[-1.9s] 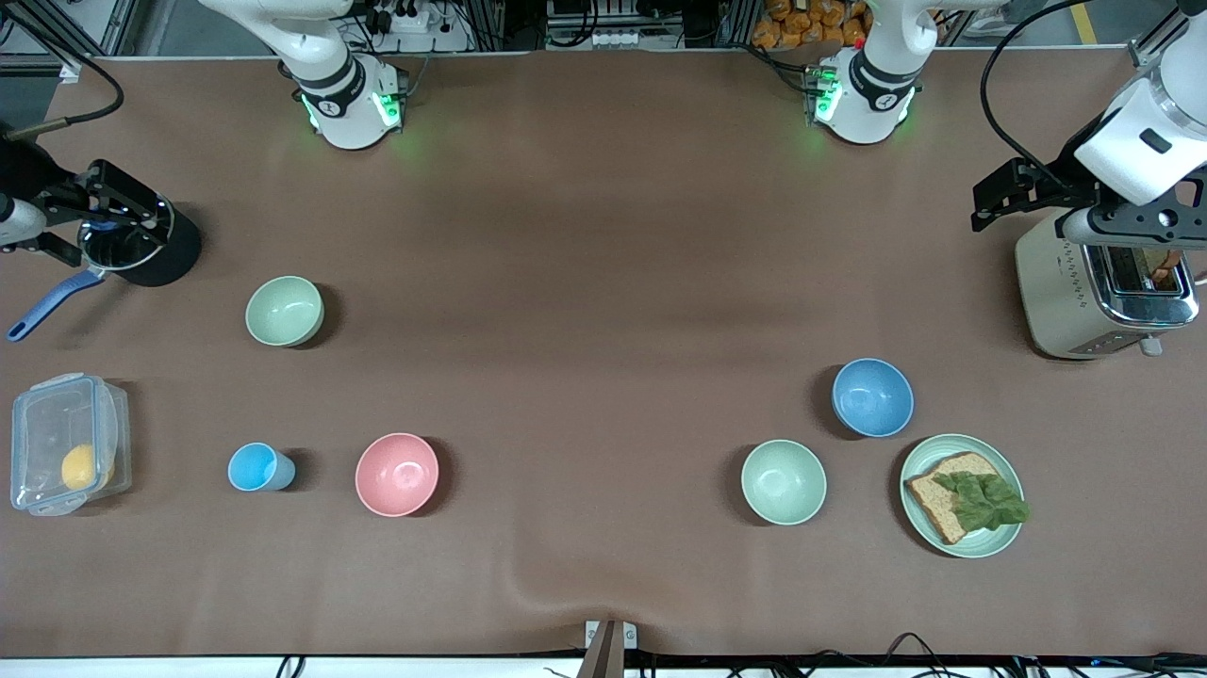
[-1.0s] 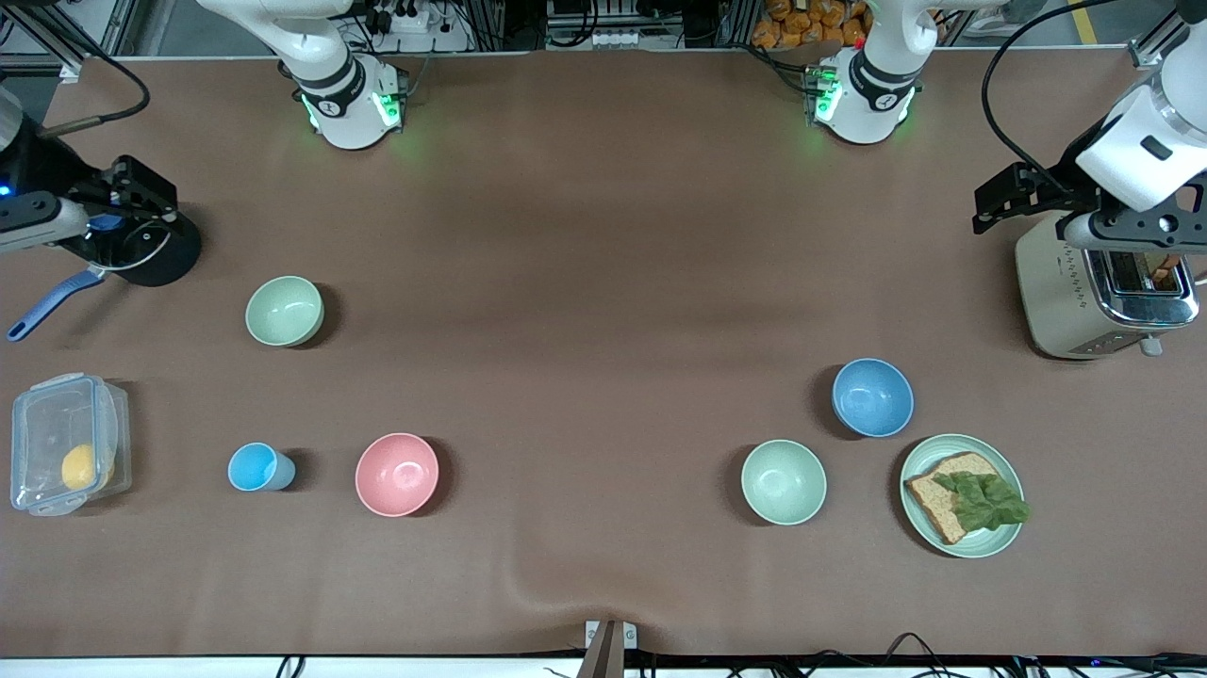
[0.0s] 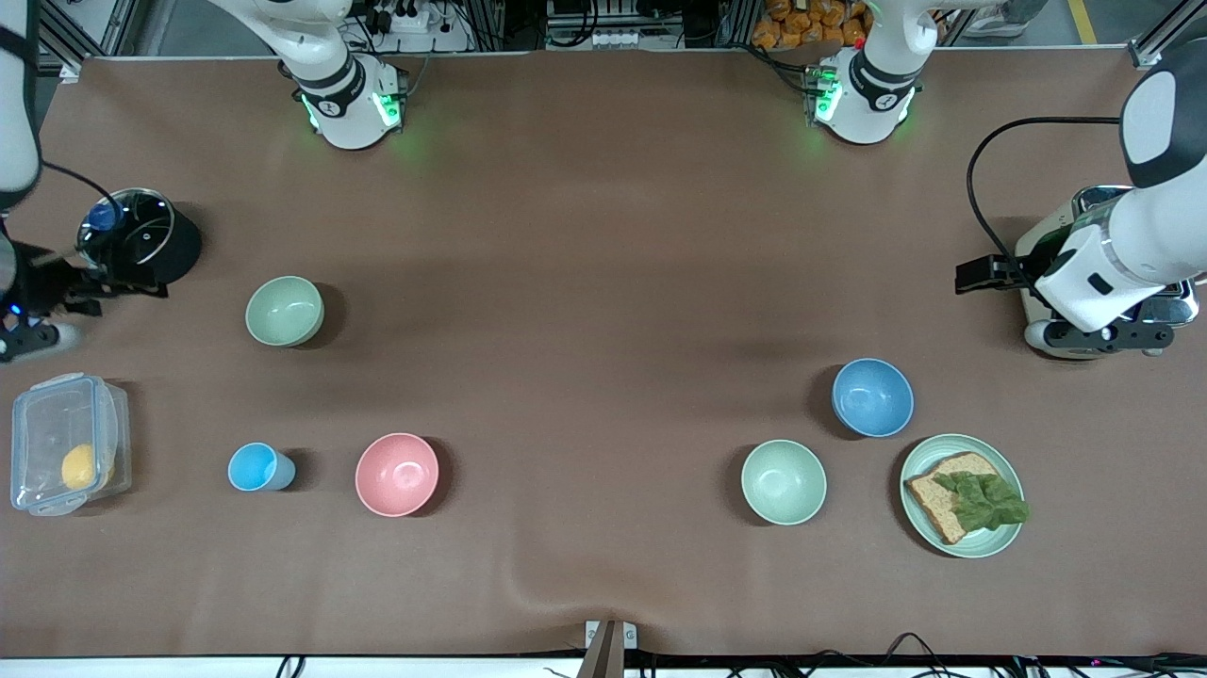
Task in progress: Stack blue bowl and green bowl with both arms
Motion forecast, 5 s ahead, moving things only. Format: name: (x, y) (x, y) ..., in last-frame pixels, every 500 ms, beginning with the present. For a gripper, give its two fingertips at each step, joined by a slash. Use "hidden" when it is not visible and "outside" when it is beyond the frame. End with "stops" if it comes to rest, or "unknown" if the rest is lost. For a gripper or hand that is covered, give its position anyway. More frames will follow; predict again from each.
green bowl: (285, 311) (285, 311) (285, 311) (285, 311) (285, 311) (287, 314) (296, 313) (349, 306) (424, 303) (499, 297) (555, 291)
robot's left gripper: (960, 288)/(1027, 289) (954, 293)/(1021, 294) (959, 307)/(1022, 305) (959, 340)/(1019, 335) (940, 368)/(996, 364) (928, 384)/(983, 380) (917, 396)/(970, 392) (887, 403)/(936, 400) (870, 405)/(919, 400) (882, 407)/(901, 405) (889, 406)/(893, 405)
robot's right gripper: (104, 310)/(164, 293) (143, 339)/(196, 327) (182, 348)/(231, 337) (202, 341)/(246, 330) (231, 330)/(265, 321) (255, 329)/(261, 327) (265, 326)/(266, 325) (314, 312)/(316, 312) (387, 301)/(389, 301) (472, 291)/(474, 292) (525, 283)/(527, 284)

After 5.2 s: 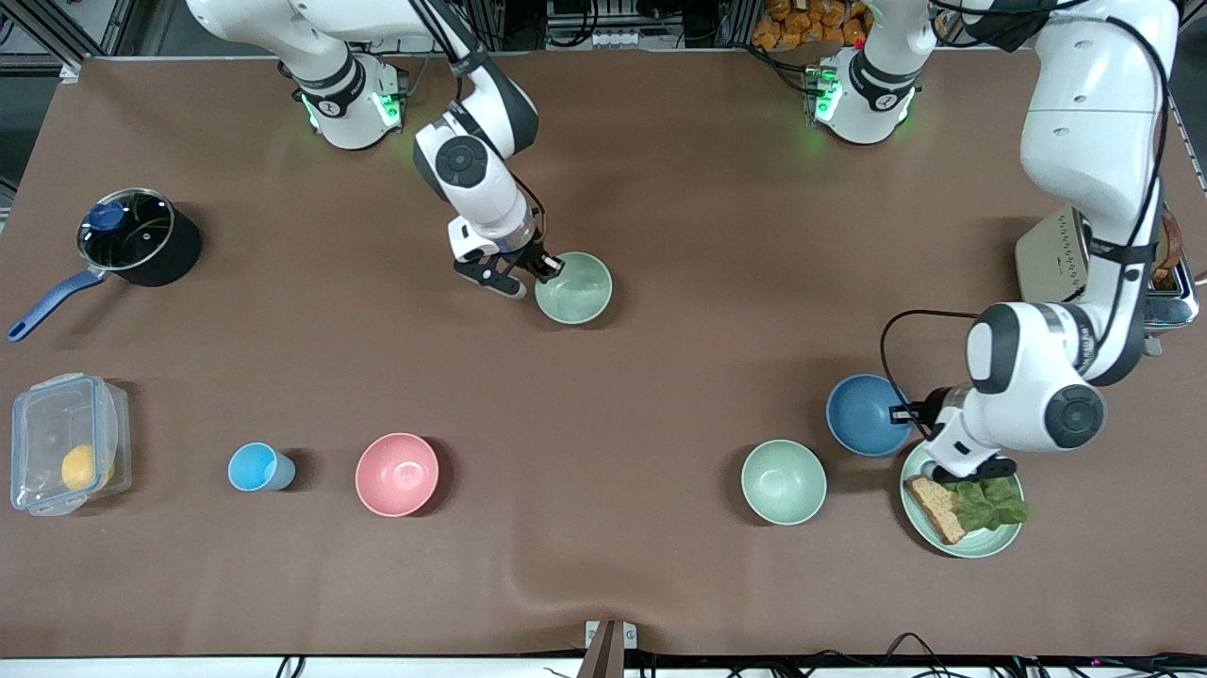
blue bowl: (869, 414) (890, 431) (862, 409) (722, 351) (627, 305) (592, 290) (582, 285) stops
robot's left gripper: (898, 411)/(901, 411) (920, 421)/(923, 420) (886, 397)/(889, 396) (743, 340)/(746, 339) (656, 288)/(659, 287) (630, 288)/(633, 288) (616, 276)/(619, 276) (611, 274)/(614, 273) (607, 273)/(610, 272) (607, 275)/(610, 275) (599, 282)/(626, 277)
robot's right gripper: (543, 279)/(544, 279) (541, 276)/(558, 285) (524, 263)/(562, 289) (515, 275)/(543, 313) (526, 285)/(546, 326) stops

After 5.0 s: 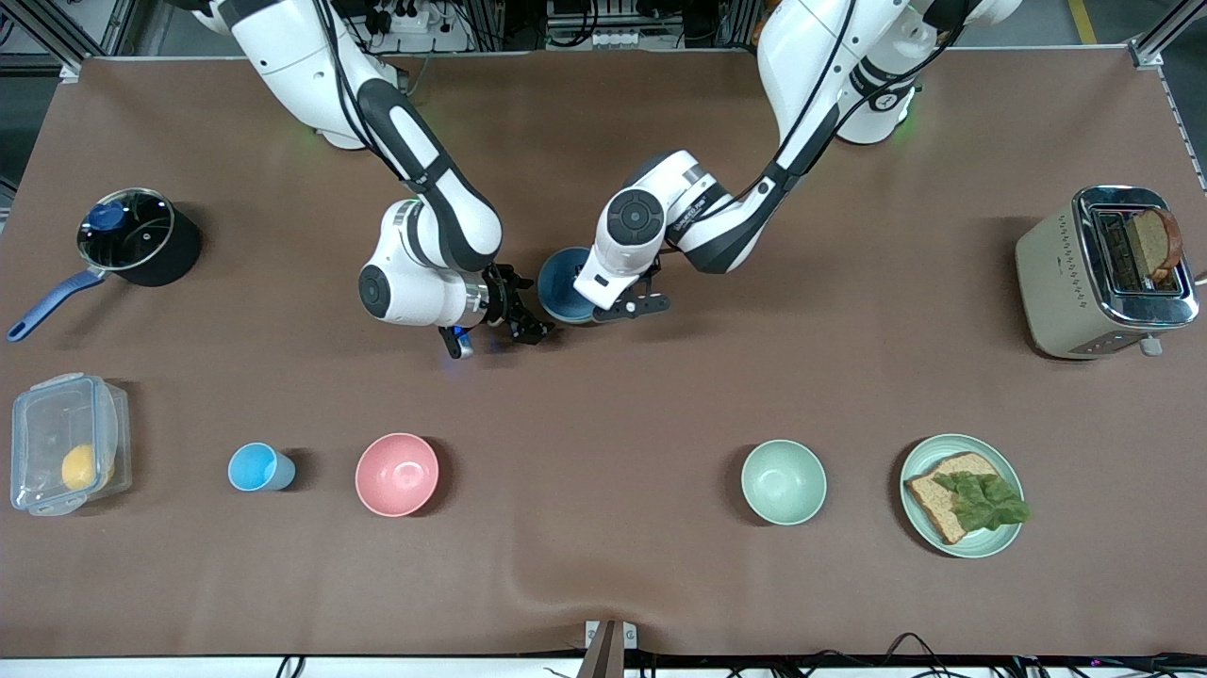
robot's left gripper: (598, 282)/(626, 278) (579, 300)/(628, 291) (643, 354)/(692, 335) (761, 373)/(816, 351) (873, 358)/(935, 342) (898, 301)/(965, 285) (894, 222)/(963, 206) (915, 229)/(983, 211) (976, 237)/(1049, 231) (1004, 221)/(1081, 217) (989, 220)/(1066, 218)
robot's right gripper: (532, 285)/(552, 325) (524, 284)/(545, 323) (468, 295)/(494, 332) (386, 300)/(417, 337) (346, 307)/(383, 339) (234, 312)/(285, 327) (152, 267)/(213, 271) (151, 266)/(216, 261) stops

